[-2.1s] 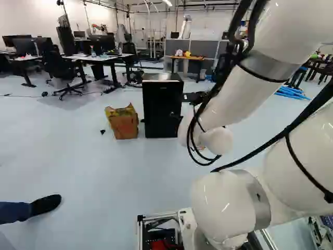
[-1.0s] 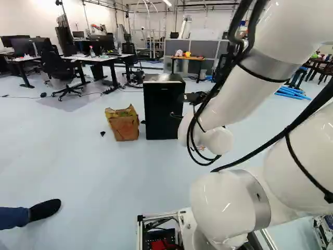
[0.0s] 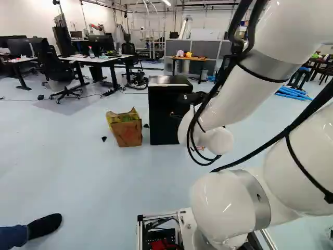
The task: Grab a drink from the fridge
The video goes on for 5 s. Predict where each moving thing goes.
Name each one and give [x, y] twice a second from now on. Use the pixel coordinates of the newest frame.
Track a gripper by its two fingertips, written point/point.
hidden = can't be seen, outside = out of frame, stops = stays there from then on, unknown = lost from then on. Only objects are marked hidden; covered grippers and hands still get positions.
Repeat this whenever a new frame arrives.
black mini fridge door: [170, 115] [174, 118] [177, 120] [181, 122] [184, 124] [187, 126] [187, 129] [189, 131] [190, 134] [192, 136] [193, 137]

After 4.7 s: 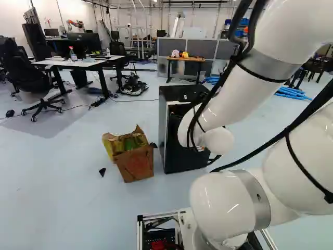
robot's right gripper: [172, 114]/[195, 113] [172, 114]/[195, 113] [175, 112]/[198, 115] [176, 109]/[199, 115] [176, 111]/[199, 117] [170, 111]/[193, 116] [164, 110]/[187, 113] [160, 112]/[182, 115] [159, 114]/[179, 117] [160, 114]/[178, 120] [162, 112]/[179, 119]

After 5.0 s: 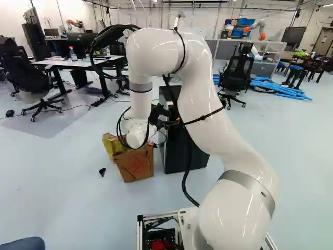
black mini fridge door: [193, 137] [193, 137] [193, 137] [193, 137] [193, 137] [193, 137] [193, 139] [193, 141] [194, 143] [197, 147] [202, 151]
robot's right gripper: [162, 112]/[179, 119] [167, 111]/[182, 120] [167, 110]/[182, 120] [167, 109]/[182, 118] [167, 108]/[183, 118] [169, 108]/[184, 118] [170, 109]/[185, 119] [173, 111]/[189, 121] [178, 115]/[193, 126] [186, 119]/[202, 130] [197, 124]/[214, 137]

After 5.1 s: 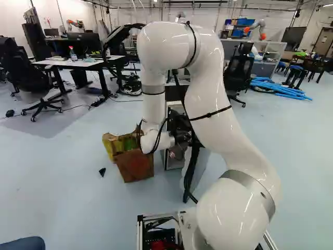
black mini fridge door: [203, 152] [211, 155] [222, 156] [232, 155] [239, 153] [245, 151] [248, 148] [250, 145] stops
robot's right gripper: [200, 125]/[216, 139] [216, 132]/[231, 149] [229, 135]/[240, 154] [237, 137]/[243, 157] [246, 137]/[247, 157] [255, 137]/[252, 156] [263, 133]/[259, 151] [268, 128]/[265, 147] [265, 127]/[266, 145] [257, 124]/[265, 143] [247, 122]/[261, 139]

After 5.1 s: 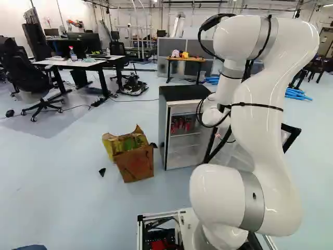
robot's right gripper: [244, 122]/[260, 138] [232, 119]/[251, 132] [220, 117]/[240, 127] [208, 114]/[229, 121] [197, 116]/[217, 119] [186, 122]/[205, 123] [186, 125]/[204, 126] [187, 128]/[205, 129] [187, 130]/[204, 131] [186, 132]/[202, 133] [184, 133]/[200, 134]

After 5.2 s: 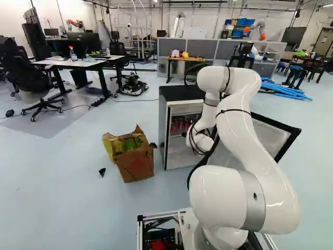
robot's right gripper: [184, 134]/[199, 134] [183, 133]/[198, 134] [182, 131]/[197, 131] [182, 129]/[196, 130] [181, 128]/[195, 128] [181, 128]/[195, 128] [182, 128]/[194, 128] [183, 128]/[192, 128] stops

